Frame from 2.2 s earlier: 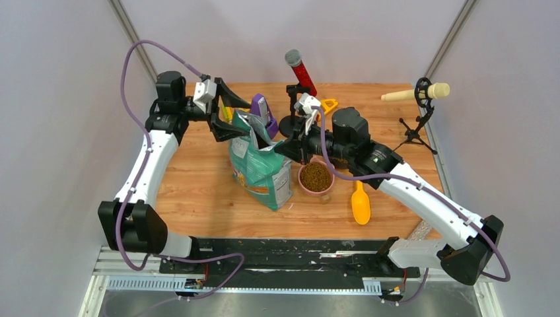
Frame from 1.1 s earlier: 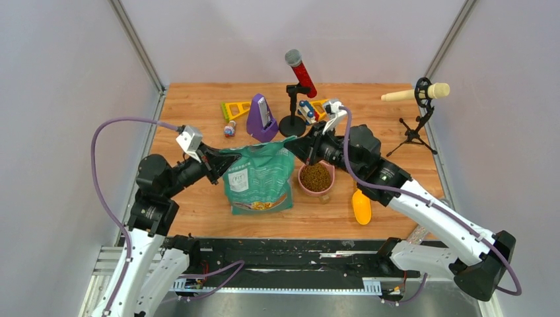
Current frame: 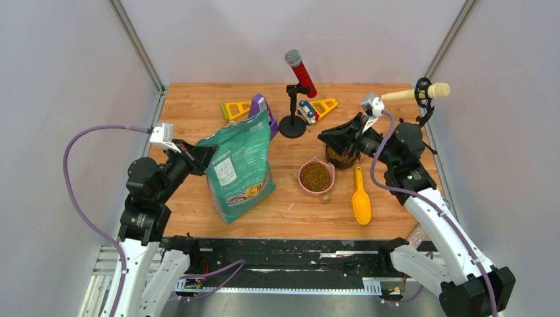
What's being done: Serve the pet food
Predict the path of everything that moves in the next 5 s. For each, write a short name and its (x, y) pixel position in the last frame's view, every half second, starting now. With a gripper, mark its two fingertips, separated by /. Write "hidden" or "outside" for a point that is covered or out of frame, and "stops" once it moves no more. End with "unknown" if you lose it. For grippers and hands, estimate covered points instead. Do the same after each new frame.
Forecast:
green pet food bag: (239, 166) (248, 170) (248, 172) (248, 174) (245, 174) (247, 173) (251, 173) (253, 173) (255, 174) stops
robot's left gripper: (217, 145)/(217, 145) (231, 150)/(231, 150) (234, 155)/(234, 155) (223, 143)/(238, 156) (245, 116)/(255, 139) (260, 126)/(268, 150) (255, 121)/(266, 145) (288, 84)/(299, 115) (287, 118)/(293, 147) (266, 135)/(269, 151) (271, 145)/(271, 147)
robot's right gripper: (318, 135)/(321, 131) (294, 147)/(295, 123) (279, 147)/(277, 125) (276, 139)/(276, 138) (276, 145)/(276, 144) (278, 145)/(278, 144) (282, 147)/(283, 146) (286, 146)/(286, 145) (288, 147)/(288, 146) (289, 153)/(289, 152) (289, 155)/(290, 153)

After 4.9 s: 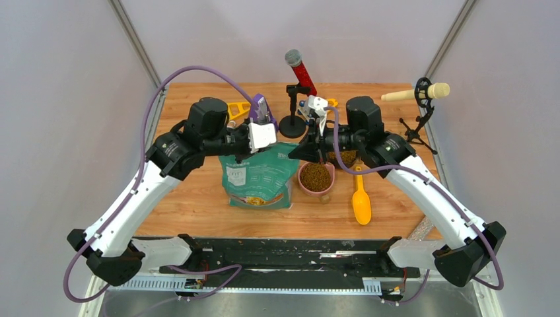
robot's left gripper: (269, 143)/(270, 148) (272, 150)/(272, 150) (271, 153)/(271, 153) (270, 139)/(272, 166) (271, 154)/(271, 154) (269, 153)/(269, 153) (269, 152)/(269, 152) (270, 152)/(270, 152) stops
robot's right gripper: (289, 154)/(290, 153) (290, 152)/(292, 144) (283, 154)/(283, 152) (283, 156)/(283, 155) (286, 159)/(286, 157) (276, 155)/(277, 145) (274, 157)/(275, 145) (271, 150)/(272, 149) (277, 151)/(281, 139) (284, 153)/(286, 148) (294, 154)/(295, 153)

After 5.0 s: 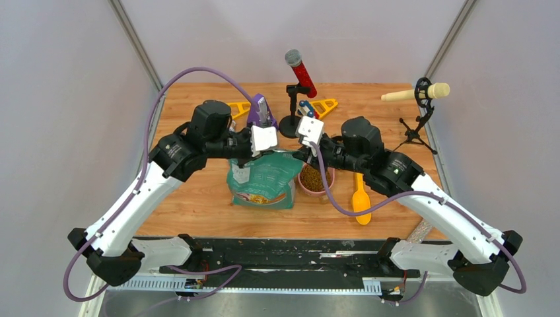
robot's left gripper: (273, 152)/(273, 152) (265, 103)/(278, 136) (222, 125)/(248, 143) (224, 147)/(247, 163) (235, 143)/(257, 162) (242, 137)/(257, 153) (244, 150)/(244, 150) (245, 162)/(245, 162) (250, 162)/(250, 162) (248, 161)/(248, 161) (245, 164)/(245, 164)
robot's right gripper: (294, 154)/(295, 153) (293, 152)/(294, 150) (296, 157)/(297, 156) (295, 158)/(296, 157) (294, 159)/(294, 158) (292, 161)/(293, 160) (292, 148)/(293, 146) (288, 139)/(289, 137) (296, 137)/(300, 120) (275, 154)/(272, 137) (268, 149)/(267, 147)

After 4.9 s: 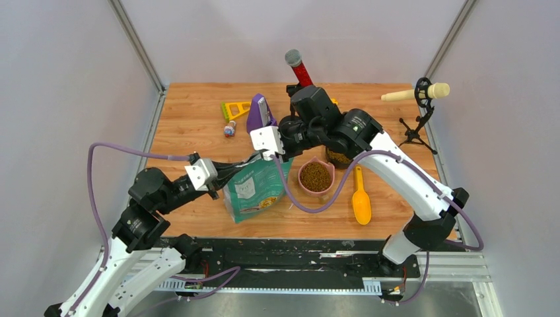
robot's left gripper: (245, 165)/(245, 165) (232, 143)/(246, 161) (235, 150)/(244, 161) (242, 158)/(242, 158) (247, 160)/(247, 160) (245, 161)/(245, 161) (226, 150)/(239, 164) (241, 160)/(241, 160) (239, 166)/(239, 166) (235, 167)/(235, 167) (231, 164)/(231, 164)
robot's right gripper: (268, 150)/(267, 146) (268, 150)/(267, 148) (266, 148)/(266, 146) (264, 148)/(263, 144) (252, 160)/(250, 149) (246, 160)/(246, 158) (245, 157)/(245, 155) (244, 158)/(242, 151) (241, 162)/(241, 160) (245, 159)/(244, 158) (255, 152)/(255, 150)

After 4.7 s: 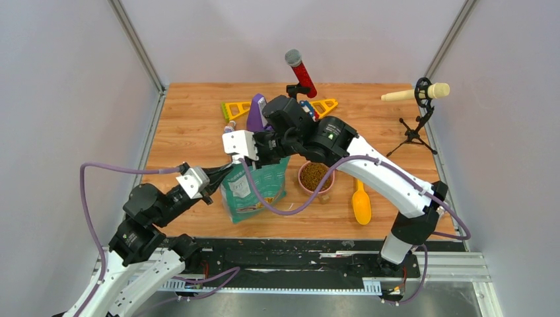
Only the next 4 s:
robot's left gripper: (233, 165)/(233, 165) (231, 164)/(231, 164) (230, 163)/(230, 163) (229, 164)/(229, 164) (228, 164)/(228, 164) (226, 162)/(230, 167) (198, 140)/(223, 164) (170, 97)/(202, 89) (155, 159)/(178, 143)
robot's right gripper: (248, 158)/(247, 152) (256, 151)/(256, 149) (264, 144)/(264, 142) (278, 133)/(277, 132) (283, 132)/(283, 128) (292, 125)/(293, 121) (296, 123)/(308, 89) (372, 84)/(402, 84) (381, 129)/(405, 140)

